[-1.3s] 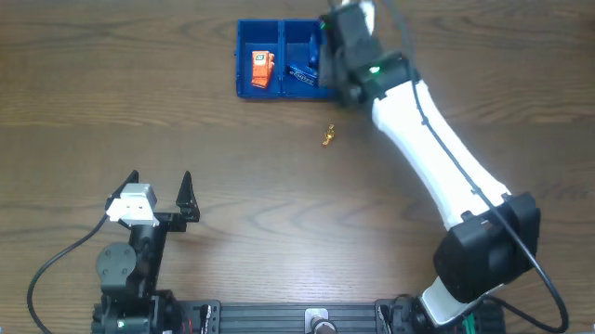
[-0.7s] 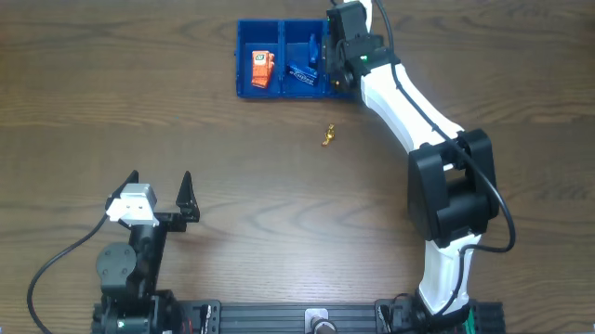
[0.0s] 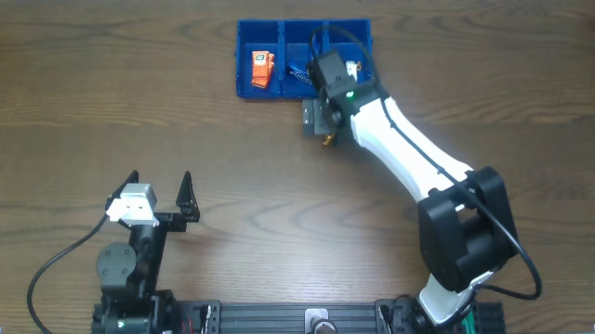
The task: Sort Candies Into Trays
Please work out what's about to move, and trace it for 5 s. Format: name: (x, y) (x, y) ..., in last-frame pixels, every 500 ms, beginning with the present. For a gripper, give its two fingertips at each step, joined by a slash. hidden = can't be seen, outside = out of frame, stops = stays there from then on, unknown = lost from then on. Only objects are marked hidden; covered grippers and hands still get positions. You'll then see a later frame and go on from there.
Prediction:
gold wrapped candy: (328, 135) hidden hidden hidden hidden hidden hidden (344, 63) stops
gold wrapped candy: (350, 68) (350, 68) (350, 68) (350, 68) (350, 68) (350, 68) (343, 79) stops
robot's right gripper: (315, 113)/(359, 113) (312, 131)/(352, 131) (320, 127)/(344, 128) (327, 128)/(336, 129) (332, 127)/(337, 128) (358, 15)/(363, 16) (335, 32)/(374, 35) (362, 17)/(414, 21) (454, 100)/(520, 113) (412, 167)/(465, 167) (410, 167)/(460, 167)

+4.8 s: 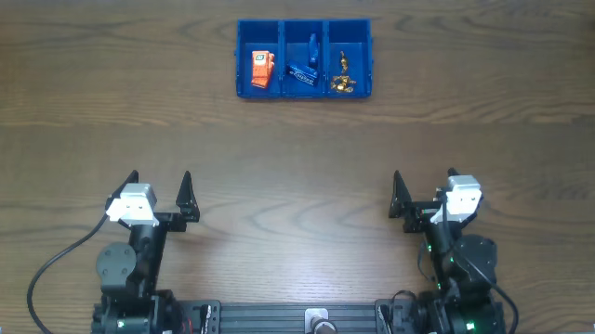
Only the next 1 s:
robot's right gripper: (401, 169)/(451, 167) (414, 166)/(465, 167) (415, 167)/(468, 166)

